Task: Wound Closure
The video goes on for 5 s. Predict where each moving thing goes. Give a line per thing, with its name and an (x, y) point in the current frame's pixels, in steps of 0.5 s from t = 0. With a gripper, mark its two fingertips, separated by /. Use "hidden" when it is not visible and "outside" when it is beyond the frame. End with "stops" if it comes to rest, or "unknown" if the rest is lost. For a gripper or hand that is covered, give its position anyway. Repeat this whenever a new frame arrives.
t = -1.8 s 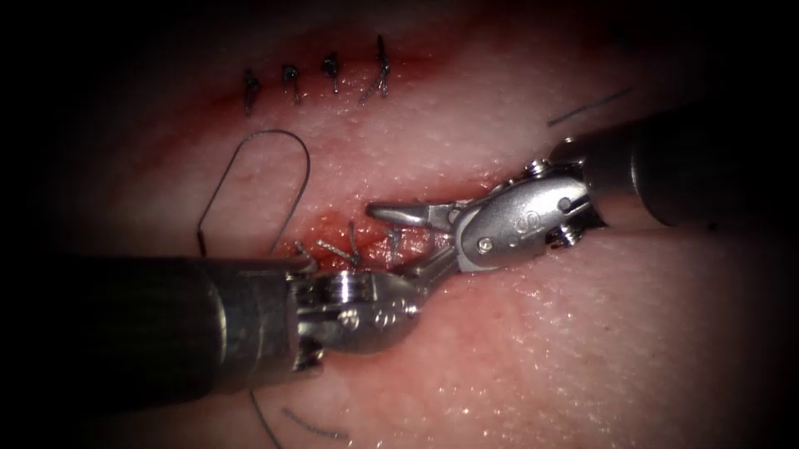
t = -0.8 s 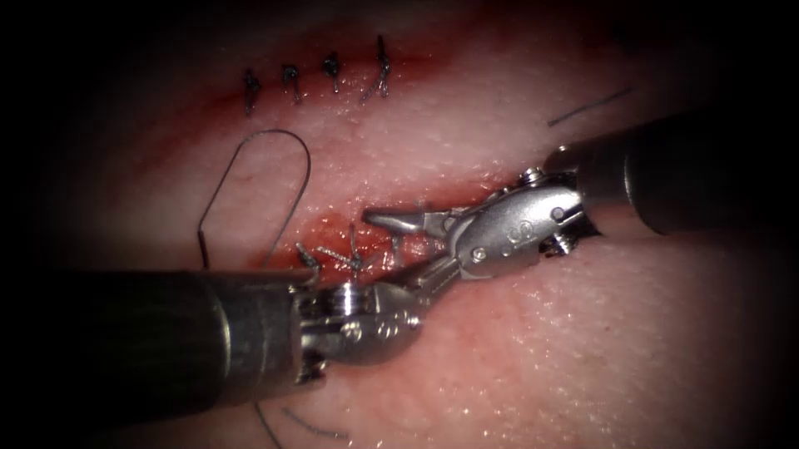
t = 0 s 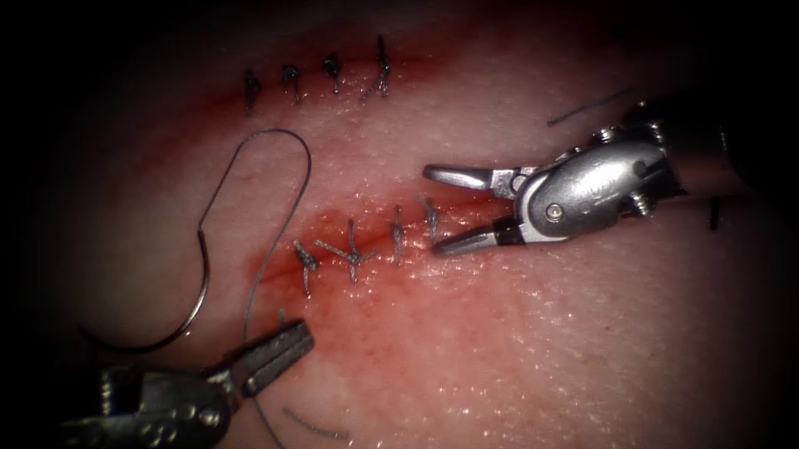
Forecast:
curved suture needle: (169, 309) (170, 312) (171, 315) (172, 317) (172, 316) (172, 316) (167, 313) (212, 264) (449, 224) (479, 223) (488, 218)
grey suture thread: (267, 237) (267, 237) (267, 237) (267, 237) (267, 237) (267, 237) (258, 232) (287, 175) (474, 165) (496, 179) (524, 184)
short thread scrap: (288, 326) (250, 351) (212, 377) (187, 392) (185, 391) (182, 389) (182, 389) (182, 389) hidden hidden hidden
left gripper: (302, 323)/(311, 342) (265, 347)/(277, 376) (228, 372)/(244, 411) (195, 374)/(214, 425) (167, 342)/(191, 408) (140, 309)/(169, 392) (154, 343)/(157, 359) (198, 306)/(206, 327) (439, 266)/(449, 283) (460, 260)/(471, 275) (464, 253)/(476, 267)
right gripper: (423, 171)/(433, 251) (424, 167)/(432, 247) (425, 162)/(431, 243) (424, 160)/(429, 242) (420, 163)/(424, 244) (416, 165)/(419, 247) (416, 167)/(418, 249) (493, 114)/(486, 202) (546, 76)/(509, 185) (521, 63)/(475, 132) (522, 82)/(469, 131)

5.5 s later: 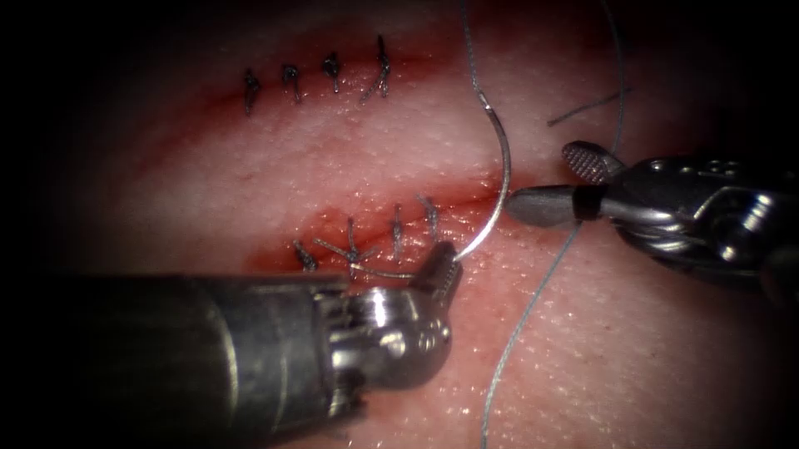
curved suture needle: (464, 210) (480, 210) (496, 210) (512, 210) (490, 202) (468, 194) (448, 193) (432, 202) (416, 211) (406, 218) (399, 223)
grey suture thread: (562, 175) (554, 170) (547, 166) (539, 162) (511, 172) (482, 181) (459, 189) (446, 193) (432, 198) (426, 202) (424, 205)
left gripper: (444, 243)/(458, 262) (430, 227)/(471, 293) (416, 212)/(483, 323) (402, 196)/(496, 354) (389, 174)/(472, 309) (376, 152)/(449, 264) (369, 148)/(426, 238) (371, 170)/(406, 240) (373, 193)/(386, 242) (389, 210)/(394, 245) (414, 224)/(420, 248)
right gripper: (564, 150)/(507, 205) (546, 148)/(502, 191) (528, 146)/(497, 177) (509, 145)/(492, 163) (470, 146)/(459, 170) (430, 147)/(426, 176) (400, 149)/(400, 182) (386, 155)/(387, 187) (373, 160)/(374, 192) (363, 160)/(365, 192) (357, 155)/(358, 189)

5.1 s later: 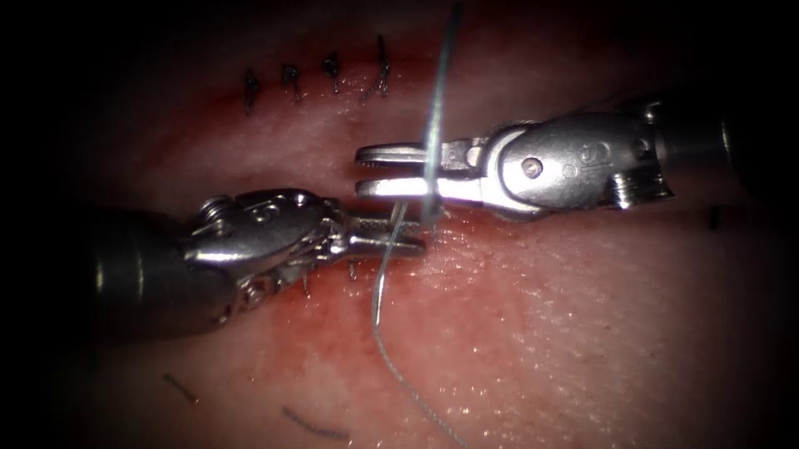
curved suture needle: (398, 224) (366, 213) (351, 212) (356, 222) (360, 223) (361, 224) (364, 233) (389, 220) (476, 166) (569, 121) (563, 126)
grey suture thread: (423, 206) (403, 228) (399, 252) (371, 239) (337, 212) (329, 205) (331, 210) (350, 248) (411, 251) (514, 200) (556, 191)
left gripper: (419, 227)/(426, 248) (385, 204)/(388, 221) (357, 192)/(362, 209) (375, 212)/(378, 228) (389, 220)/(391, 236) (389, 219)/(392, 236) (393, 224)/(396, 241) (378, 200)/(394, 259) (408, 201)/(450, 299) (505, 268)/(578, 376) (536, 297)/(618, 397)
right gripper: (356, 155)/(357, 188) (347, 135)/(343, 220) (405, 174)/(402, 275) (419, 162)/(428, 271) (381, 146)/(389, 237) (348, 152)/(348, 224) (340, 152)/(333, 218) (364, 154)/(357, 197) (461, 105)/(451, 132) (579, 60)/(563, 82) (572, 66)/(558, 87)

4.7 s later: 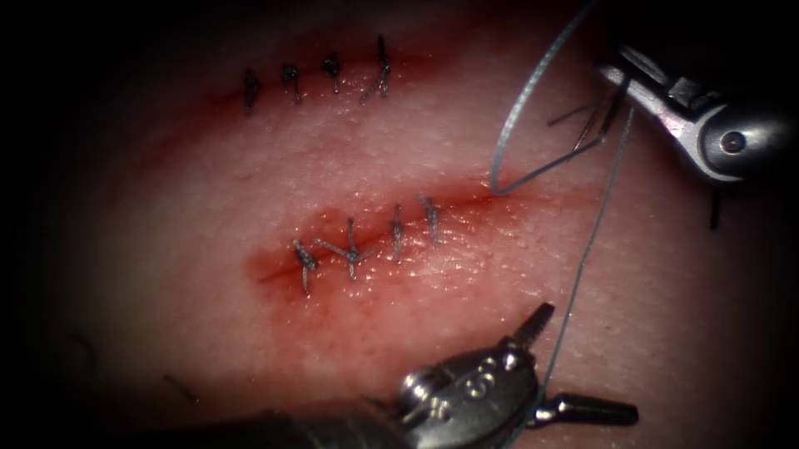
curved suture needle: (599, 110) (539, 136) (493, 154) (477, 164) (473, 180) (468, 206) (478, 206) (482, 201) (481, 200) (464, 211) (458, 213)
grey suture thread: (562, 175) (553, 201) (516, 220) (480, 224) (473, 231) (469, 237) (479, 245) (486, 241) (483, 234) (462, 236) (448, 228)
left gripper: (551, 304)/(637, 414) (526, 292)/(606, 386) (513, 283)/(589, 368) (512, 282)/(588, 367) (508, 276)/(584, 360) (499, 262)/(574, 344) (470, 246)/(510, 290) (490, 263)/(519, 293) (508, 266)/(530, 300) (512, 268)/(529, 305) (510, 273)/(525, 309)
right gripper: (621, 51)/(602, 71) (540, 76)/(530, 98) (477, 94)/(472, 116) (458, 103)/(454, 124) (453, 121)/(449, 141) (448, 153)/(444, 173) (455, 153)/(451, 174) (462, 150)/(457, 172) (458, 149)/(454, 170) (438, 164)/(435, 185) (429, 172)/(426, 193)

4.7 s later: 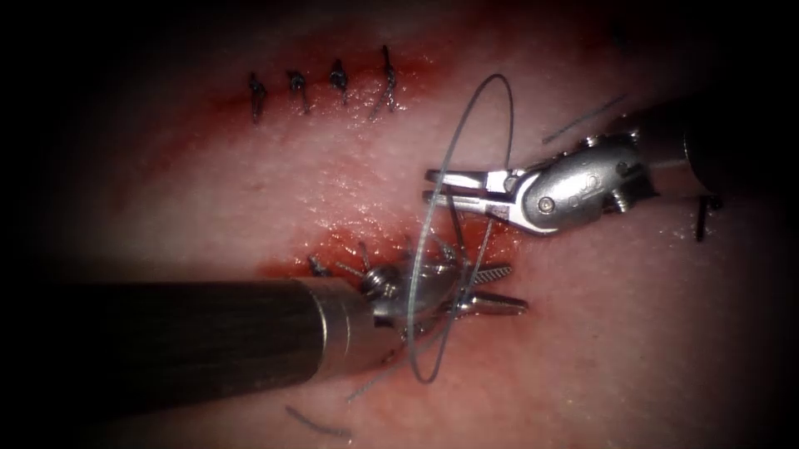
curved suture needle: (454, 218) (460, 210) (462, 198) (455, 180) (448, 171) (450, 174) (454, 183) (456, 207) (455, 238) (462, 264) (466, 245)
grey suture thread: (449, 239) (447, 221) (445, 196) (438, 167) (432, 156) (435, 158) (438, 163) (434, 165) (418, 164) (402, 170) (429, 171)
left gripper: (512, 271)/(527, 307) (509, 275)/(524, 311) (508, 278)/(523, 315) (509, 281)/(526, 318) (510, 284)/(526, 323) (510, 290)/(528, 329) (503, 310)/(526, 353) (492, 340)/(523, 390) (490, 348)/(523, 402) (484, 348)/(516, 402) (493, 343)/(522, 392)
right gripper: (427, 175)/(423, 196) (431, 171)/(428, 191) (432, 161)/(430, 181) (425, 146)/(422, 165) (420, 144)/(415, 160) (427, 154)/(421, 167) (434, 166)/(428, 177) (434, 187)/(429, 198) (428, 210)/(425, 230) (429, 223)/(432, 262) (429, 170)/(430, 228)

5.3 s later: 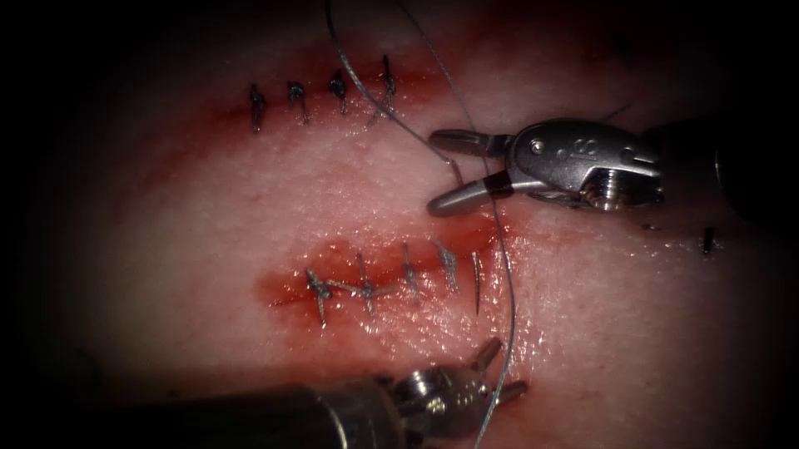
curved suture needle: (468, 233) (461, 220) (459, 249) (468, 266) (469, 234) (469, 233) (472, 231) (471, 220) (466, 212) (457, 235) (448, 256)
grey suture thread: (446, 172) (453, 172) (452, 175) (445, 175) (468, 177) (468, 177) (468, 175) (471, 172) (458, 173) (483, 177) (517, 178)
left gripper: (498, 339)/(526, 387) (492, 344)/(513, 389) (431, 350)/(451, 389) (441, 322)/(451, 360) (448, 250)/(465, 323) (458, 246)/(472, 332) (473, 239)/(481, 322) (488, 246)/(496, 299) (490, 252)/(491, 271) (477, 265)/(478, 286) (468, 279)/(468, 296)
right gripper: (429, 138)/(428, 208) (409, 130)/(406, 152) (409, 166)/(406, 186) (428, 186)/(429, 237) (473, 162)/(480, 219) (501, 156)/(508, 211) (499, 165)/(508, 217) (492, 172)/(498, 223) (491, 177)/(496, 221) (493, 197)/(497, 229) (493, 226)/(497, 253)

